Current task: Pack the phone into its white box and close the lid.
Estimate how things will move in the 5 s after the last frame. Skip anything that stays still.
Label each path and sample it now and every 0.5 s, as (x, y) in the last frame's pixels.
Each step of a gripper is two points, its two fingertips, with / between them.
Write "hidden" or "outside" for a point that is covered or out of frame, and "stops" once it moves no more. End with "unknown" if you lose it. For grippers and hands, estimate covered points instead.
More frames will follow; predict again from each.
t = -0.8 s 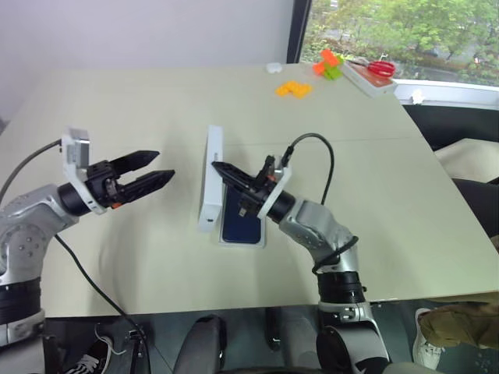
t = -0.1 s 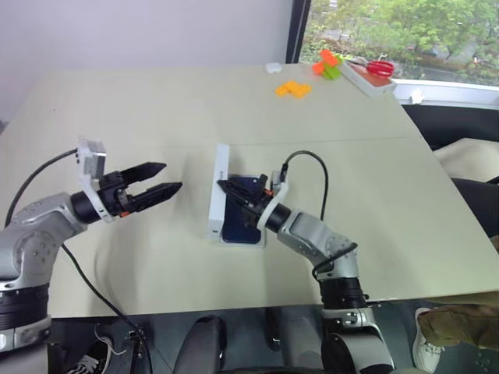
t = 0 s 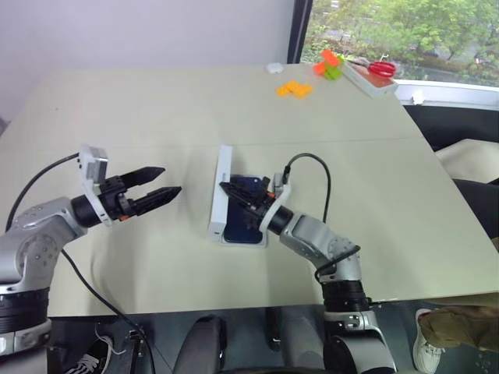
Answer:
white box lid with phone picture: (221, 193) (223, 195) (225, 197) (233, 202) (237, 206) (239, 206) (242, 206) (245, 206) (249, 205) (253, 204) (256, 205)
white box base with blue phone: (244, 211) (246, 211) (247, 211) (247, 211) (248, 211) (251, 211) (253, 210) (253, 210) (252, 210) (255, 210) (257, 210)
left gripper: (165, 169)/(182, 188) (191, 182)/(197, 190) (212, 191)/(212, 193) (217, 196)/(218, 197) (215, 193)/(215, 194) (202, 192)/(203, 194) (206, 210)/(207, 211) (221, 215)/(221, 217) (226, 210)/(226, 212) (229, 209)/(229, 211) (232, 210)/(232, 212)
right gripper: (220, 183)/(220, 185) (223, 185)/(223, 187) (230, 188)/(230, 191) (248, 194)/(247, 197) (269, 193)/(265, 201) (278, 190)/(273, 199) (271, 196)/(270, 197) (271, 199)/(270, 200) (272, 200)/(272, 202) (276, 199)/(275, 200) (279, 199)/(278, 201)

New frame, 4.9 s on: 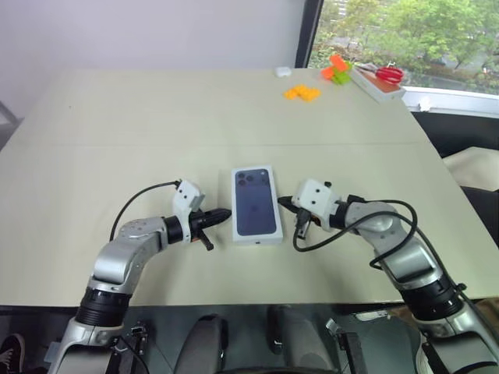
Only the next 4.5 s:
left gripper: (232, 210)/(232, 213) (233, 209)/(233, 211) (234, 207)/(234, 210) (238, 208)/(239, 209) (244, 210)/(244, 212) (241, 210)/(242, 212) (246, 180)/(247, 182) (246, 187)/(247, 189) (238, 192)/(241, 196) (232, 196)/(236, 203)
right gripper: (278, 199)/(278, 200) (280, 202)/(279, 204) (281, 206)/(280, 208) (278, 214)/(277, 216) (275, 223)/(274, 226) (271, 219)/(270, 221) (272, 183)/(271, 185) (270, 189)/(269, 190) (274, 199)/(270, 206) (278, 203)/(273, 214)

